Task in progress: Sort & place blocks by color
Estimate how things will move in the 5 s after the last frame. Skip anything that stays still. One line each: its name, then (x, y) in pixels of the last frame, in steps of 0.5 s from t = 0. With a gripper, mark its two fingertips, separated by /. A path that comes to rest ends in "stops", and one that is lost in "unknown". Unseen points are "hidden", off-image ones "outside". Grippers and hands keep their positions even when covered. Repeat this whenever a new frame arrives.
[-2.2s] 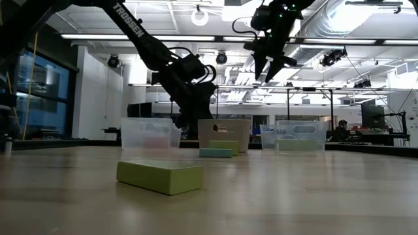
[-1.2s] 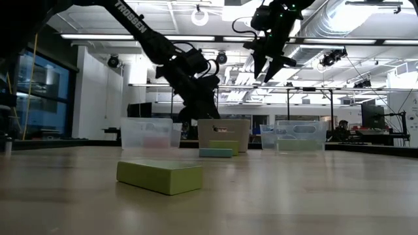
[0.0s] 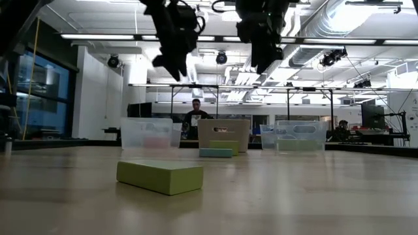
green block: (223, 148) (223, 148) (223, 148) (223, 148) (223, 148) (223, 148) (223, 148) (224, 141) (225, 134) (226, 122) (235, 96)
robot's left gripper: (180, 80)/(185, 77) (156, 51)/(161, 47) (132, 27)/(136, 20) (114, 37)/(116, 32) (108, 46)/(109, 41) (108, 46)/(110, 41) stops
robot's right gripper: (254, 68)/(259, 75) (254, 59)/(253, 67) (235, 51)/(233, 59) (227, 80)/(225, 86) (230, 119)/(228, 122) (228, 133)/(225, 134) (228, 142)/(225, 142) (229, 149)/(226, 149) (230, 149)/(229, 149) (228, 123)/(228, 123) (238, 94)/(239, 94)

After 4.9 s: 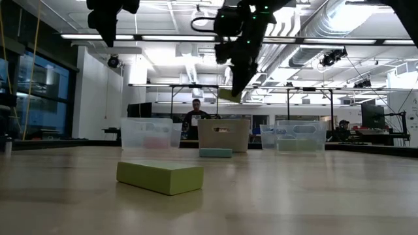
green block: (229, 95) (255, 99) (271, 111) (277, 129) (276, 136) (276, 138) (277, 141) stops
robot's left gripper: (111, 46)/(113, 41) (111, 46)/(113, 41) (111, 48)/(113, 44) (111, 48)/(113, 44) (111, 48)/(113, 44) (111, 48)/(113, 44) (108, 48)/(111, 44) (105, 49)/(107, 44) (97, 38)/(108, 31) (77, 16)/(87, 4) outside
robot's right gripper: (234, 97)/(234, 98) (257, 101)/(259, 101) (271, 110)/(273, 111) (276, 129)/(278, 129) (273, 133)/(275, 133) (271, 133)/(275, 133) (269, 132)/(275, 132) (268, 113)/(273, 114) (268, 106)/(273, 107) (267, 106)/(272, 107) (263, 105)/(268, 106)

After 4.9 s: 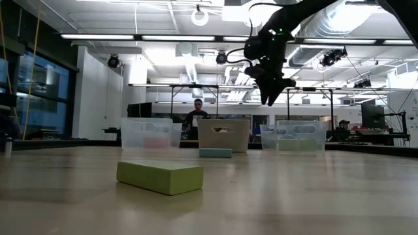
robot's right gripper: (264, 105)/(269, 106) (257, 103)/(262, 104) (254, 102)/(259, 103) (254, 102)/(259, 103) (252, 101)/(257, 102) stops

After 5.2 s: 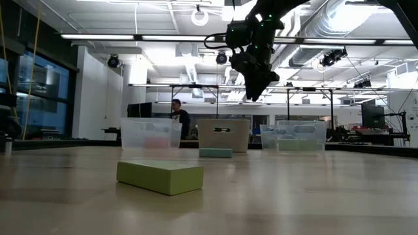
red block: hidden (74, 31) (146, 59) (160, 63) (161, 76) (159, 94) (155, 111) (150, 128) (149, 130) (149, 133) (149, 135)
robot's left gripper: outside (99, 37)/(104, 29) (144, 62)/(148, 59) (158, 64)/(161, 64) (162, 76)/(165, 75) (156, 100)/(158, 100) (150, 127)/(152, 127) (154, 127)/(156, 127) (153, 126)/(154, 127) (150, 131)/(150, 133) (150, 131)/(150, 133)
robot's right gripper: (249, 100)/(254, 102) (249, 100)/(254, 102) (247, 99)/(252, 101) (242, 97)/(246, 99) (240, 96)/(245, 99) (238, 96)/(244, 98) stops

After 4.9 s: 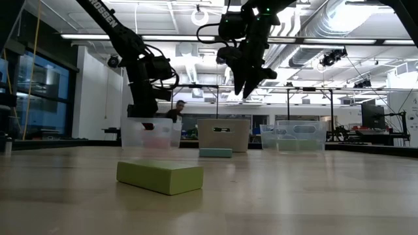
blue block: (216, 153) (216, 153) (216, 153) (216, 153) (216, 153) (216, 153) (216, 153) (216, 137) (216, 116) (216, 96) (225, 118)
robot's left gripper: (150, 131)/(150, 133) (146, 127)/(147, 129) (150, 96)/(151, 97) (144, 74)/(147, 74) stops
robot's right gripper: (237, 96)/(244, 98) (234, 93)/(241, 97) (224, 83)/(230, 89) (216, 89)/(222, 98) (216, 121)/(218, 126) (220, 147)/(222, 148) (221, 156)/(222, 156) (222, 148)/(223, 149) (215, 104)/(217, 106) (215, 98)/(219, 99) (225, 123)/(228, 124)

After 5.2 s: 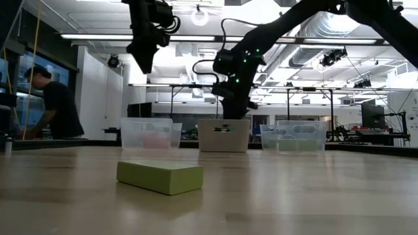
robot's left gripper: (145, 74)/(148, 73) (146, 73)/(149, 73) (145, 73)/(148, 73) (145, 73)/(148, 73) (145, 73)/(148, 73) (140, 74)/(144, 73) (134, 73)/(141, 71) (116, 69)/(123, 64) (72, 67)/(78, 62) (31, 54)/(35, 47) (10, 37)/(11, 26)
robot's right gripper: (225, 127)/(229, 128) (227, 136)/(230, 136) (225, 135)/(230, 136) (224, 135)/(229, 136) (224, 135)/(230, 137) (215, 103)/(220, 107) (224, 84)/(229, 87) (234, 85)/(239, 87) (237, 85)/(242, 88) (237, 85)/(243, 88) (238, 61)/(243, 67)

